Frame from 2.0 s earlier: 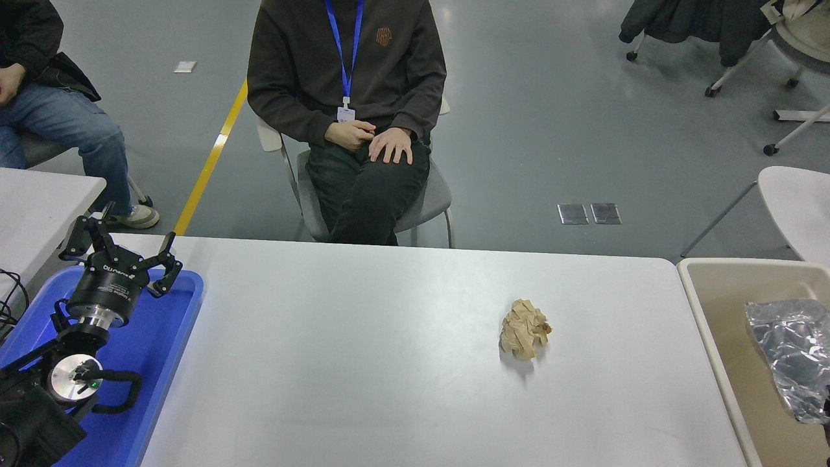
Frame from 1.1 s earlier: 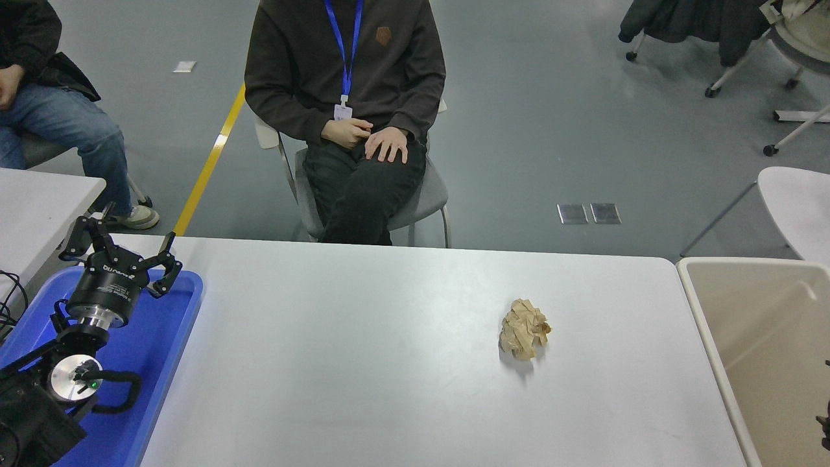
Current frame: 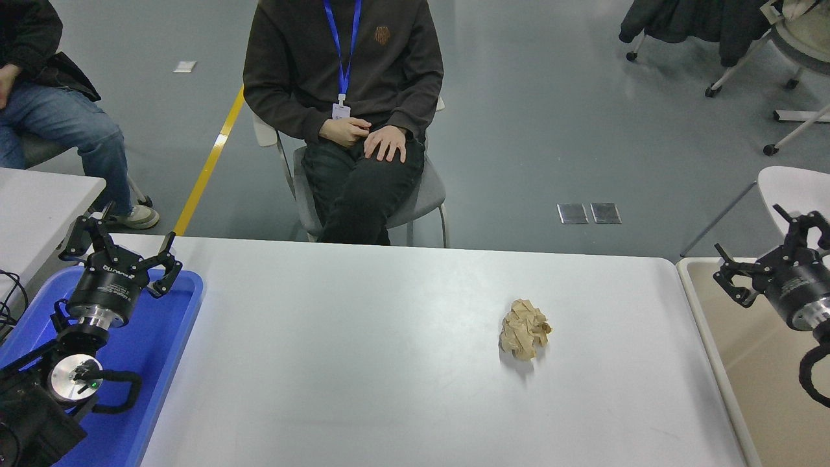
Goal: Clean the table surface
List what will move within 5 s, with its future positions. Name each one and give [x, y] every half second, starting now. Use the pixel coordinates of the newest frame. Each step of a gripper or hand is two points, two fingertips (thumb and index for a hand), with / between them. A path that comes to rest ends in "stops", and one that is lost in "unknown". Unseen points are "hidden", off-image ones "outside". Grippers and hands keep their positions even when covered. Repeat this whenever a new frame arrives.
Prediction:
left hand of the person seated opposite: [370, 123]/[367, 132] [370, 123]/[367, 132] [370, 123]/[367, 132] [370, 123]/[367, 132] [358, 109]/[360, 124] [347, 121]/[353, 137] [345, 135]/[351, 150] [344, 135]/[351, 149] [338, 132]/[344, 146] [328, 125]/[332, 137] [320, 122]/[321, 130]
right hand of the person seated opposite: [366, 139]/[366, 157] [366, 139]/[366, 157] [366, 139]/[366, 157] [366, 139]/[366, 157] [363, 89]/[361, 109] [381, 38]/[370, 53] [397, 43]/[384, 57] [404, 77]/[396, 92] [376, 80]/[362, 104] [345, 102]/[339, 123] [334, 121]/[336, 134]
robot's right gripper: [779, 201]/[723, 237] [723, 186]/[667, 222] [678, 186]/[627, 225] [655, 190]/[609, 230] [627, 200]/[587, 242] [614, 192]/[580, 238] [544, 201]/[545, 250] [503, 273]/[535, 296] [509, 304]/[550, 313] [502, 311]/[545, 320] [504, 315]/[549, 323]

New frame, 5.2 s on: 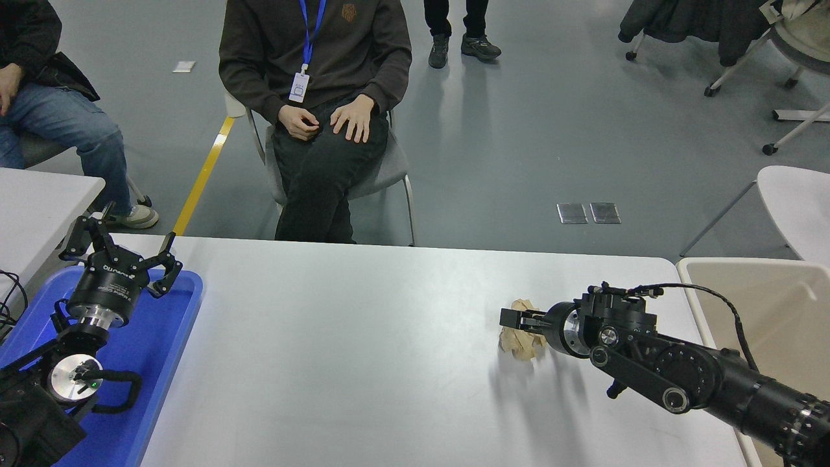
crumpled brown paper ball: [524, 330] [521, 330] [519, 330] [521, 320] [527, 304] [544, 282] [578, 251] [636, 235] [750, 253] [820, 300] hidden
left hand of the person seated opposite: [318, 122]/[318, 128] [319, 118]/[319, 126] [332, 113]/[332, 120] [337, 108]/[338, 116] [338, 108]/[339, 116] [335, 112]/[335, 118] [332, 114]/[332, 121] [334, 112]/[334, 118] [335, 112]/[335, 118] [336, 110]/[336, 117] [340, 108]/[340, 114]
right hand of the person seated opposite: [332, 119]/[333, 132] [335, 115]/[338, 128] [351, 110]/[359, 123] outside outside outside outside outside outside outside outside
robot's right gripper: [500, 316]/[544, 323] [493, 322]/[536, 328] [494, 323]/[528, 327] [513, 321]/[513, 321] [512, 303]/[512, 303] [532, 276]/[532, 276] [569, 241]/[569, 241] [635, 227]/[635, 227] [739, 243]/[739, 243] outside outside

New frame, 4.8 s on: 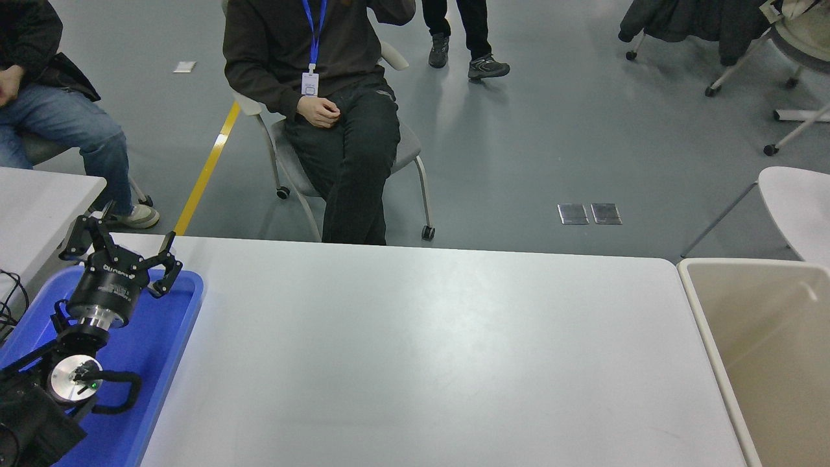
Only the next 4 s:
left hand of the person seated opposite: [338, 109]/[338, 115] [342, 105]/[344, 112] [346, 105]/[346, 112] [337, 110]/[337, 116] [330, 113]/[331, 120] [253, 75]/[247, 90] [173, 69]/[167, 93] [171, 88]/[163, 114] [176, 104]/[153, 128]
robot's right gripper: outside [824, 339]/[824, 339] [803, 339]/[812, 346] [802, 318]/outside [815, 306]/outside outside outside outside/[797, 254] [755, 212]/[697, 241]

